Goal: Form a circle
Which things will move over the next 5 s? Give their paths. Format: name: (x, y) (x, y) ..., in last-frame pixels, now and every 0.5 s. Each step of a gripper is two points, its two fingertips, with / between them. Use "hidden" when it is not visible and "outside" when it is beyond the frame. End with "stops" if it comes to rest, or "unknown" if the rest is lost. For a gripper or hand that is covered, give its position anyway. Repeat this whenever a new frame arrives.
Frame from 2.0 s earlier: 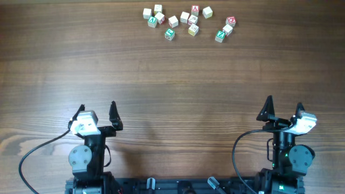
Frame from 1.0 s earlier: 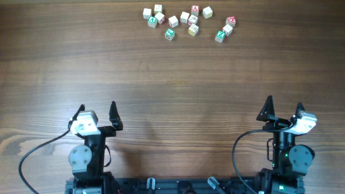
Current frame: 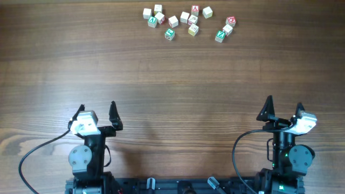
robot's left gripper: (84, 106)/(112, 102) (60, 106)/(90, 95) (39, 112)/(80, 108) outside outside/(125, 1) outside outside outside/(183, 0) (158, 28)/(179, 28) (168, 33)/(174, 33) (162, 26)/(167, 26)

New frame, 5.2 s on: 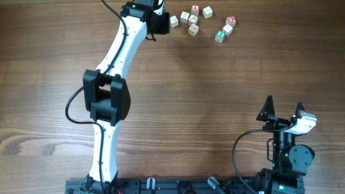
green letter block: hidden (149, 43) hidden (113, 73) hidden (109, 81) hidden hidden (109, 81) stops
robot's left gripper: (161, 27)/(166, 27) (147, 39)/(152, 39) (99, 43)/(106, 42) (107, 66)/(113, 63) (108, 79)/(112, 76) (103, 84)/(112, 74) outside outside (147, 21)/(159, 18) (143, 23)/(163, 18) (147, 28)/(164, 24)

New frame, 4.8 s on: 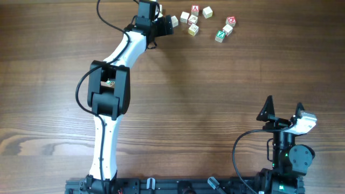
robot's left gripper: (150, 27)/(171, 23) (152, 27)/(158, 26) (139, 42)/(143, 41) (134, 75)/(138, 74) (121, 87)/(133, 82) (99, 16)/(128, 1) (35, 23)/outside (40, 35)/(64, 10) (41, 37)/(65, 13) (41, 37)/(65, 13) outside
robot's right gripper: (270, 96)/(298, 103) (270, 96)/(298, 103) (270, 96)/(298, 103) (270, 96)/(298, 103) (270, 96)/(298, 103) (270, 95)/(297, 100) (275, 86)/(292, 87) (233, 19)/(252, 26) (180, 27)/(201, 26) (186, 28)/(193, 27) (128, 77)/(133, 70)

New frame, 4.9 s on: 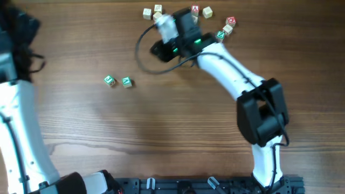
robot's left gripper: (3, 51)/(20, 19) (10, 69)/(20, 37) (18, 72)/(28, 42) (41, 69)/(44, 61) (44, 68)/(46, 60) (44, 68)/(47, 59) (44, 68)/(47, 59) (43, 67)/(46, 58) (41, 58)/(41, 58) (51, 52)/(52, 52) (51, 52)/(52, 52)
robot's right gripper: (151, 52)/(157, 47) (109, 100)/(111, 91) (107, 96)/(116, 78) (125, 89)/(126, 88) (123, 96)/(123, 96) (121, 97)/(121, 97) (117, 95)/(117, 95) (122, 97)/(122, 97) (117, 68)/(117, 68) (139, 65)/(139, 65) (130, 83)/(130, 83)

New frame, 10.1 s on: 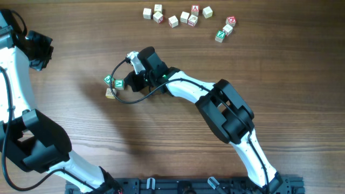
robot's left gripper: (51, 53)/(52, 51) (51, 53)/(52, 51) (51, 53)/(52, 51) (51, 52)/(52, 51) (84, 40)/(84, 40) (105, 62)/(105, 61) (120, 69)/(120, 69) (114, 75)/(114, 75) stops
robot's right gripper: (125, 81)/(125, 81) (124, 80)/(124, 80) (123, 80)/(123, 80) (124, 79)/(124, 79) (142, 64)/(142, 64) (154, 59)/(154, 59) stops

